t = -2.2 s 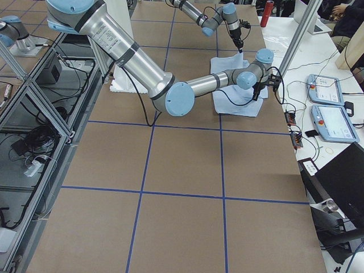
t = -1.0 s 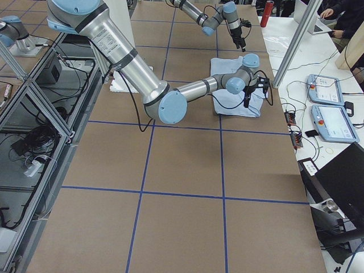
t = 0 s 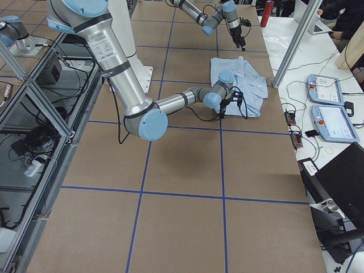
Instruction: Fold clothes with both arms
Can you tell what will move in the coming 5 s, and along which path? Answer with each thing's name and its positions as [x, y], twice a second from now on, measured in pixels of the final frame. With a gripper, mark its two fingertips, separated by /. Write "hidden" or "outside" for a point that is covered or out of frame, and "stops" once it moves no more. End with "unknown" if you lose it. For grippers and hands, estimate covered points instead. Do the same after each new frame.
light blue shirt: [238, 87] [237, 89] [235, 91] [229, 94] [205, 100] [181, 105] [175, 107] stops
robot's left gripper: [238, 49]/[243, 52] [238, 49]/[243, 52] [238, 49]/[243, 51] [237, 47]/[242, 50] [236, 47]/[241, 49] [236, 47]/[241, 49] [232, 49]/[237, 51] [210, 59]/[215, 61] [193, 72]/[198, 76] [193, 75]/[197, 79] [194, 76]/[197, 80]
robot's right gripper: [223, 108]/[222, 118] [221, 109]/[220, 114] [219, 113]/[219, 114] [203, 115]/[203, 115] [169, 109]/[169, 109] [137, 99]/[137, 99] [139, 92]/[140, 98] [165, 80]/[164, 93] [178, 81]/[177, 95] [180, 80]/[179, 94] [181, 79]/[180, 93]

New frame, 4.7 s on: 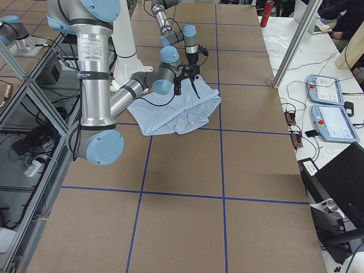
light blue shirt: [175, 107] [175, 107] [175, 106] [179, 104] [190, 99] [201, 95] [207, 92] stops
robot's left gripper: [193, 75]/[197, 79] [194, 77]/[197, 80] [195, 78]/[195, 78] [203, 74]/[203, 74] [218, 70]/[218, 70] [232, 72]/[232, 72] [240, 72]/[240, 72] [242, 67]/[244, 69] [232, 54]/[235, 57] [220, 44]/[223, 46] [218, 43]/[221, 46]
robot's right gripper: [181, 80]/[180, 93] [181, 79]/[180, 93] [181, 80]/[181, 94] [182, 81]/[181, 95] [184, 81]/[183, 95] [185, 80]/[184, 94] [185, 80]/[184, 94] [187, 80]/[186, 94] [187, 85]/[186, 97] [178, 86]/[179, 96] [174, 90]/[175, 99]

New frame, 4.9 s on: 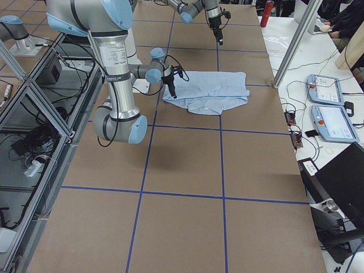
robot's left gripper: [218, 43]/[221, 46] [217, 44]/[220, 47] [216, 45]/[219, 48] [216, 46]/[219, 49] [215, 47]/[217, 50] stops
robot's right gripper: [174, 89]/[176, 98] [173, 91]/[176, 100] [173, 93]/[175, 102] [174, 95]/[176, 103] [178, 103]/[181, 111] [181, 113]/[184, 121] [192, 94]/[196, 102] [199, 90]/[203, 98] [197, 95]/[201, 102] [197, 98]/[201, 105] [202, 108]/[207, 116]

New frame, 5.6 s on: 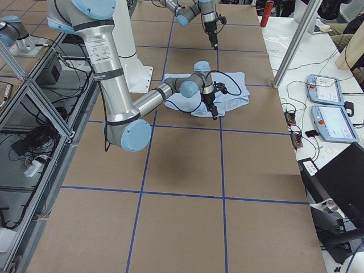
robot's left gripper: [213, 48]/[216, 51] [214, 48]/[216, 51] [214, 47]/[216, 50] [214, 47]/[216, 50] [214, 48]/[216, 50] [214, 48]/[216, 51] [214, 48]/[216, 51] [214, 48]/[216, 50] [193, 55]/[196, 58] [169, 67]/[172, 71] [162, 72]/[166, 77]
robot's right gripper: [209, 111]/[215, 119] [218, 95]/[224, 103] [215, 93]/[221, 100] [214, 94]/[220, 101] [218, 96]/[224, 104] [227, 103]/[233, 111] [238, 111]/[245, 119] [231, 100]/[238, 109] [215, 97]/[220, 108] [207, 95]/[209, 108] [203, 95]/[205, 108]

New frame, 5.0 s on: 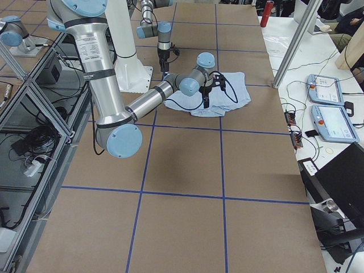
robot's left gripper: [162, 72]/[166, 77] [163, 74]/[167, 78] [164, 76]/[167, 79] [166, 78]/[167, 79] [168, 77]/[168, 77] [168, 76]/[170, 78] [167, 73]/[170, 78] [167, 74]/[170, 79] [167, 76]/[170, 80] [169, 77]/[170, 79] [172, 77]/[172, 77]
robot's right gripper: [203, 95]/[205, 108] [203, 95]/[205, 108] [203, 95]/[205, 108] [203, 96]/[205, 108] [202, 95]/[204, 108] [200, 93]/[200, 105] [200, 93]/[200, 105] [200, 92]/[200, 105] [200, 93]/[200, 105] [200, 93]/[200, 105] [196, 90]/[195, 102]

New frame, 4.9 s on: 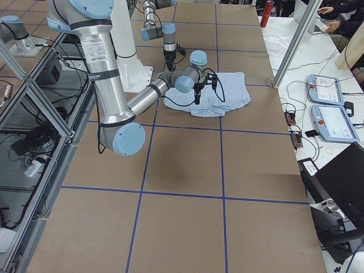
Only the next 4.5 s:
robot's right gripper: [198, 92]/[197, 104] [189, 85]/[185, 96] [181, 89]/[174, 98] [176, 93]/[168, 101] [173, 96]/[165, 104] [172, 96]/[164, 104] [171, 96]/[163, 104] [170, 99]/[165, 103] [169, 100]/[166, 103] [171, 97]/[164, 104]

